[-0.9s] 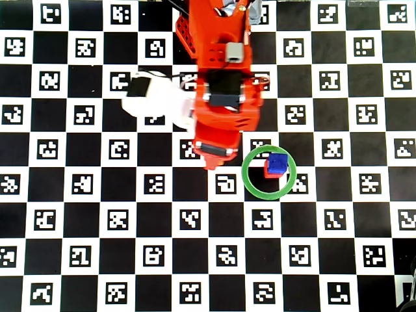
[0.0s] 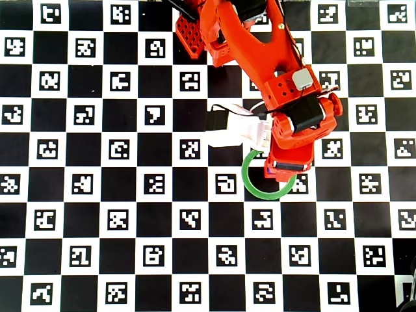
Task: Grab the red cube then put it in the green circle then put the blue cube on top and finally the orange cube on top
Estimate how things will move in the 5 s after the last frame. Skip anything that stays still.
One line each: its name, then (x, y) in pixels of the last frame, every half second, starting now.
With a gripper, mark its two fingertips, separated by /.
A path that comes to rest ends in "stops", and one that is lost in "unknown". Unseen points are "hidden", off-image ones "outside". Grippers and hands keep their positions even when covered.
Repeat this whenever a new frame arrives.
red robot gripper: (283, 153)/(280, 172) (284, 158)/(281, 176) (281, 157)/(278, 174) (281, 156)/(278, 174) (281, 155)/(278, 187) (281, 155)/(278, 200) (279, 149)/(281, 192) (262, 137)/(268, 178) (236, 125)/(250, 154) (216, 122)/(227, 132) (208, 124)/(215, 126)

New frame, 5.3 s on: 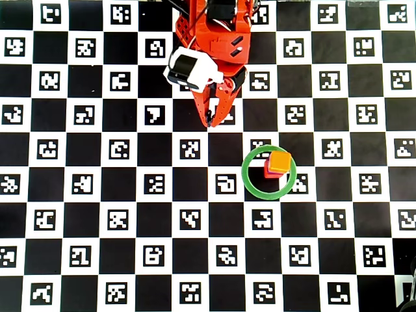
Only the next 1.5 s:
red robot gripper: (207, 126)/(213, 126) (207, 122)/(213, 122) (207, 117)/(213, 117) (206, 117)/(212, 117)

